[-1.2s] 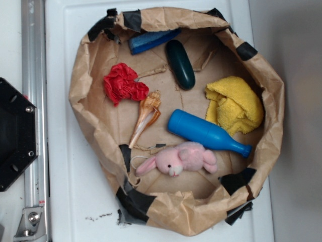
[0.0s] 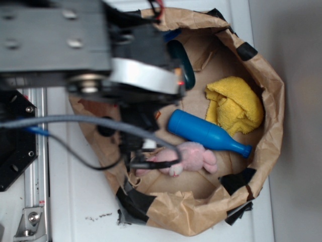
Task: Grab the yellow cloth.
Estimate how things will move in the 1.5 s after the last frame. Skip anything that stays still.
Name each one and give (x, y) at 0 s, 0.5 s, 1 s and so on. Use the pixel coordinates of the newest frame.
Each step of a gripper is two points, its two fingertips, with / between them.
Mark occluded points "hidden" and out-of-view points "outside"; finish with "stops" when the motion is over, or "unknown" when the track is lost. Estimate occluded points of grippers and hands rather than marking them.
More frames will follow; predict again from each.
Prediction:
blue plastic bottle: (206, 133) (206, 133) (205, 135) (204, 142)
pink plush bunny: (180, 159) (180, 159) (179, 165) (179, 180)
robot gripper: (143, 108)/(151, 66) (192, 108)/(200, 71) (221, 110)/(230, 79) (223, 115)/(232, 91)

